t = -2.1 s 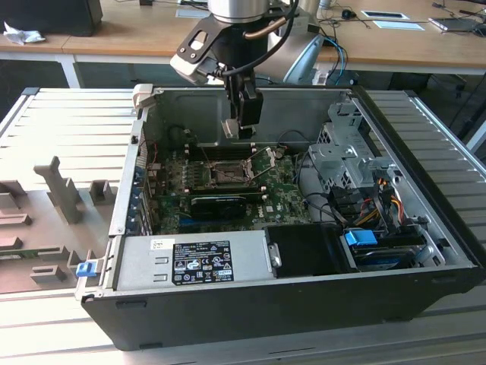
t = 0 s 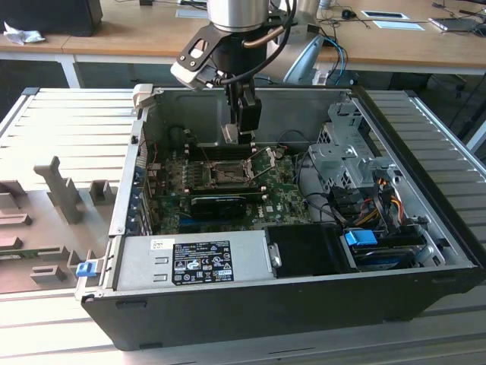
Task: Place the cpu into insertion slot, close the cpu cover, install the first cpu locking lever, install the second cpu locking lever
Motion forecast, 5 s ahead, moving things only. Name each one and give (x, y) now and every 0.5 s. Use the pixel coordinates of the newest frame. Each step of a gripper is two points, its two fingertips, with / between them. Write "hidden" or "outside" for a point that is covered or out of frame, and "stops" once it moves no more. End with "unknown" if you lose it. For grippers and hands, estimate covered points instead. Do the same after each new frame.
silver square CPU: (237, 133) (237, 133) (237, 135) (237, 139) (237, 143) (236, 148) (236, 151) (234, 154) (232, 157) (230, 160) (229, 163)
gripper: (246, 151)/(239, 133) (246, 151)/(239, 134) (246, 152)/(239, 135) (245, 155)/(240, 138) (244, 162)/(240, 144) (244, 166)/(240, 149) (244, 169)/(239, 152) (242, 170)/(238, 153) (239, 175)/(235, 159) (236, 178)/(232, 162) (235, 180)/(231, 164)

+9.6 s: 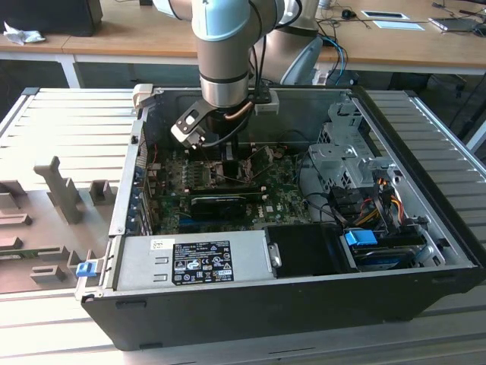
gripper: (234, 188)/(232, 173) (234, 189)/(232, 173) (234, 190)/(232, 171) (234, 190)/(232, 172) (234, 189)/(232, 173) (234, 189)/(232, 173) (234, 190)/(232, 172) (234, 189)/(232, 170) (234, 187)/(232, 169) (233, 181)/(233, 173) (233, 175)/(233, 175)

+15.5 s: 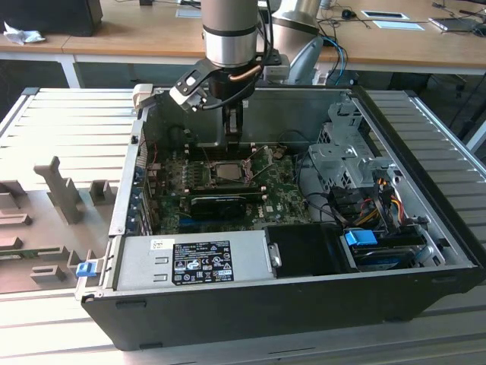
gripper: (236, 157)/(236, 157) (239, 156)/(239, 156) (243, 156)/(243, 156) (245, 156)/(245, 155) (247, 156)/(247, 155) (249, 155)/(249, 155) (252, 155)/(252, 155) (254, 155)/(254, 155) (257, 155)/(257, 155) (259, 155)/(259, 155) (261, 155)/(261, 155)

